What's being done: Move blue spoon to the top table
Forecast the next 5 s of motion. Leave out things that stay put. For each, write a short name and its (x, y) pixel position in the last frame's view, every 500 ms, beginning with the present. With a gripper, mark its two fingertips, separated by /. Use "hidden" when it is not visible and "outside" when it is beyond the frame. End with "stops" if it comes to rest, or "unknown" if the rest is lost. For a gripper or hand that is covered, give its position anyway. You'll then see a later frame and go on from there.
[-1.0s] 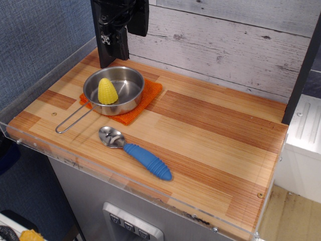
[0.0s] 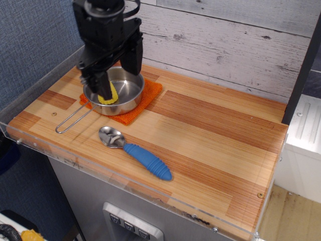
blue-handled spoon: (136, 153) (136, 153) (136, 153) (136, 153) (135, 154) (131, 129) (141, 69) (195, 51) (213, 66) (225, 97) (226, 105)
black robot gripper: (107, 98)/(133, 74) (105, 141)/(132, 114) (119, 158)/(142, 132) (129, 170)/(149, 147) (133, 167)/(144, 154) (129, 141)/(141, 128) (138, 83)/(150, 69) (194, 63)/(205, 51) (212, 77)/(222, 65) (224, 108)/(232, 96) (225, 117)/(234, 105)

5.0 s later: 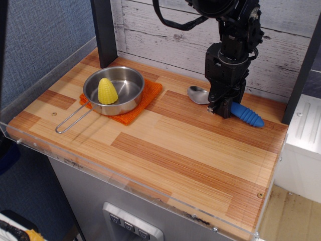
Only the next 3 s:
black robot gripper: (225, 117)/(234, 105) (222, 118)/(238, 98) (218, 105)/(237, 84) (214, 59)/(235, 35) (200, 22)/(222, 0) stops

